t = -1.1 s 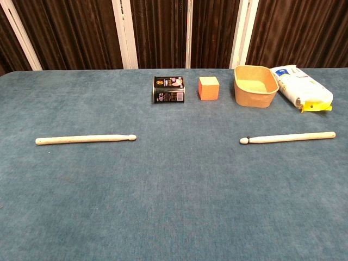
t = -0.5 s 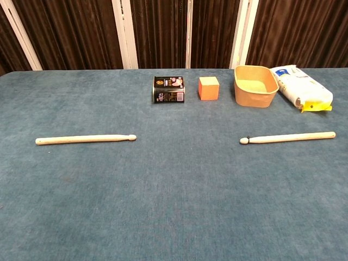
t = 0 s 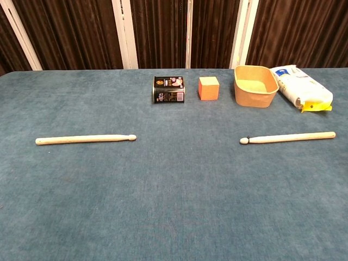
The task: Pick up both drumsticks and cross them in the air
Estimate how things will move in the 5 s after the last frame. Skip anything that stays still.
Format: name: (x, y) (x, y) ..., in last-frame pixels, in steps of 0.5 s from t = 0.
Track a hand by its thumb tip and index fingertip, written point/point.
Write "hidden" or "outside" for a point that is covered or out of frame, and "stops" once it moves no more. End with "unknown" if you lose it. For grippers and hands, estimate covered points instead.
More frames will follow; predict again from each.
wooden drumstick with black band: (288, 138) (288, 138) (288, 138) (288, 138) (288, 138) (288, 138) (288, 139) (286, 140) (280, 126) (278, 113) (279, 113)
right hand: outside (347, 108)/(346, 88) (311, 139)/(303, 126) (299, 143)/(291, 131) (300, 142)/(292, 129) (307, 139)/(301, 127) (314, 141)/(309, 131) (312, 144)/(312, 136) (306, 138)/(307, 128) (303, 129)/(305, 119) (305, 128)/(306, 118)

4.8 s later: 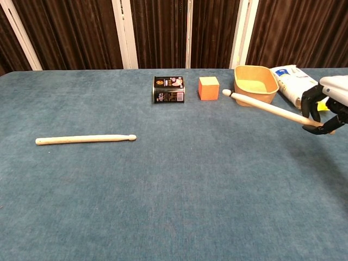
plain wooden drumstick: (86, 139) (86, 139) (86, 139) (86, 139) (86, 139) (85, 136) (90, 117) (118, 90) (159, 62) (174, 53) (181, 39)
wooden drumstick with black band: (278, 111) (280, 114) (282, 115) (284, 116) (283, 117) (284, 118) (281, 116) (267, 99) (249, 70) (236, 46) (231, 27)
left hand: outside (30, 132)/(51, 107) (64, 138)/(78, 119) (57, 140)/(68, 124) (61, 146)/(71, 133) (67, 145)/(70, 135) (74, 129)/(74, 118) (97, 105)/(98, 93) (133, 80)/(135, 66) (147, 72)/(149, 57) (154, 61)/(154, 46)
right hand: (304, 127)/(306, 117) (305, 129)/(307, 119) (307, 130)/(308, 121) (308, 131)/(310, 121) (308, 131)/(310, 122) (309, 132)/(311, 122) (305, 131)/(307, 121) (291, 117)/(294, 107) (275, 91)/(278, 80) (262, 70)/(267, 58) (256, 53)/(262, 41)

